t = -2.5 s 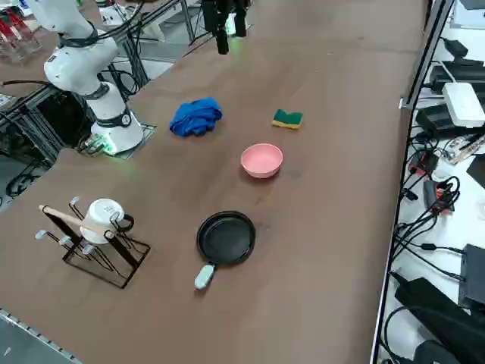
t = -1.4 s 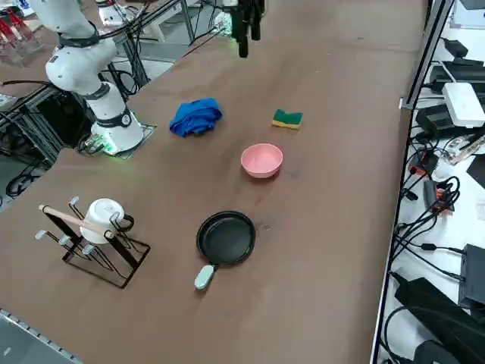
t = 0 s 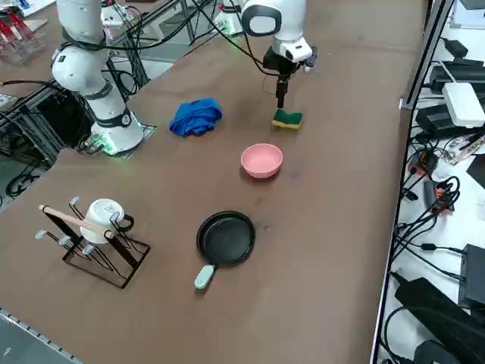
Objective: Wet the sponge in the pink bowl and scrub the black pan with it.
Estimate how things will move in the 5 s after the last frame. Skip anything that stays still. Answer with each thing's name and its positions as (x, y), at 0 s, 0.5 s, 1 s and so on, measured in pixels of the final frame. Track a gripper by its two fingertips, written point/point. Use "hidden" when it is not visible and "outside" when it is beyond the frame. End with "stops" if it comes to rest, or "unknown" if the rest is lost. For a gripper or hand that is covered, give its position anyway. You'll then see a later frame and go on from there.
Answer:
green and yellow sponge: (287, 119) (287, 119) (287, 119) (287, 119) (287, 119) (287, 119) (287, 119) (279, 129) (267, 142) (263, 150) (262, 156)
gripper: (280, 107)/(285, 93) (286, 114)/(290, 100) (286, 122)/(290, 108) (288, 125)/(291, 111) (288, 127)/(291, 117) (290, 121)/(291, 119) (290, 120)/(291, 118) (280, 137)/(282, 135) (267, 149)/(269, 146) (262, 153)/(264, 151) (262, 161)/(263, 159)

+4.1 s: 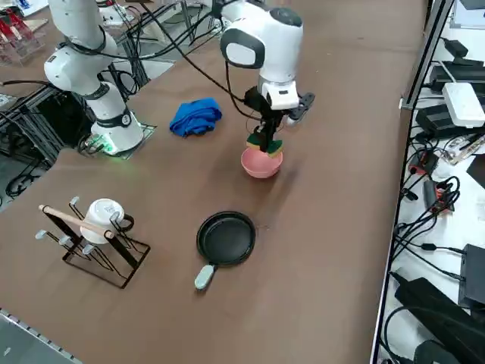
green and yellow sponge: (264, 145) (263, 151) (262, 158) (260, 157) (259, 154) (258, 151) (242, 180) (227, 208) (224, 224) (225, 237) (226, 244)
gripper: (265, 149)/(267, 147) (262, 155)/(264, 153) (262, 163)/(264, 161) (261, 168)/(263, 166) (265, 164)/(266, 162) (259, 157)/(260, 154) (236, 189)/(237, 186) (227, 215)/(228, 212) (218, 234)/(219, 230) (218, 247)/(219, 243) (232, 248)/(233, 245)

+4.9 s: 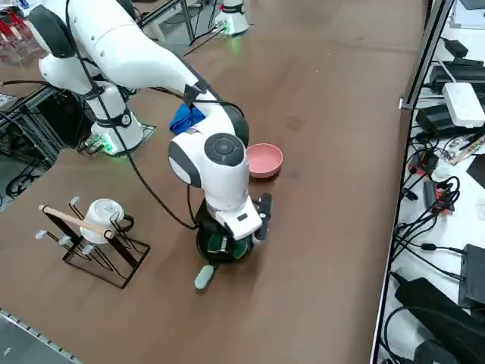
green and yellow sponge: (227, 246) (224, 239) (222, 233) (221, 230) (225, 235) (229, 240) (230, 231) (227, 223) (220, 237) (212, 250) (221, 233)
gripper: (229, 250)/(230, 246) (240, 237)/(240, 234) (232, 227)/(233, 223) (219, 233)/(220, 230) (217, 248)/(218, 245) (226, 251)/(226, 247) (238, 230)/(238, 226) (225, 223)/(226, 219) (209, 240)/(209, 237) (214, 255)/(214, 251) (228, 249)/(228, 245)

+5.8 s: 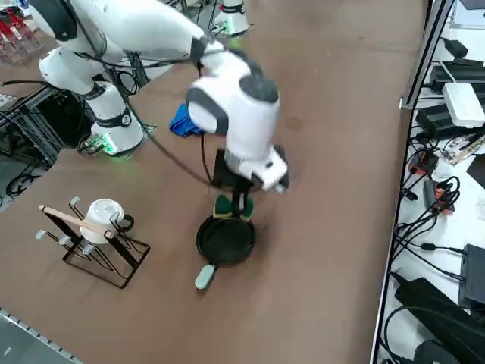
green and yellow sponge: (233, 208) (251, 166) (269, 124) (281, 98) (287, 88) (290, 90) (290, 104) (289, 118) (290, 120) (296, 120) (299, 120)
gripper: (235, 214)/(235, 210) (258, 165)/(257, 162) (275, 124)/(275, 121) (285, 95)/(286, 93) (293, 80)/(293, 78) (292, 102)/(292, 100) (292, 119)/(292, 117) (291, 123)/(292, 120) (291, 128)/(293, 119) (296, 126)/(300, 113) (295, 102)/(302, 91)

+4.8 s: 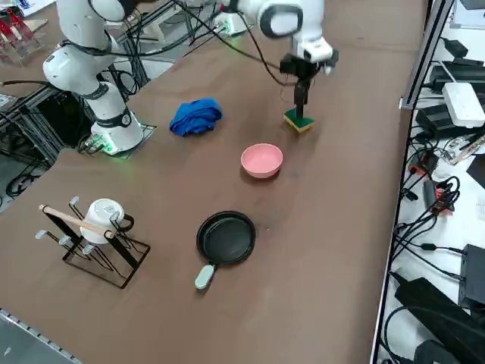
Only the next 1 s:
gripper: (300, 116)/(305, 103) (288, 92)/(296, 81) (272, 87)/(282, 72)

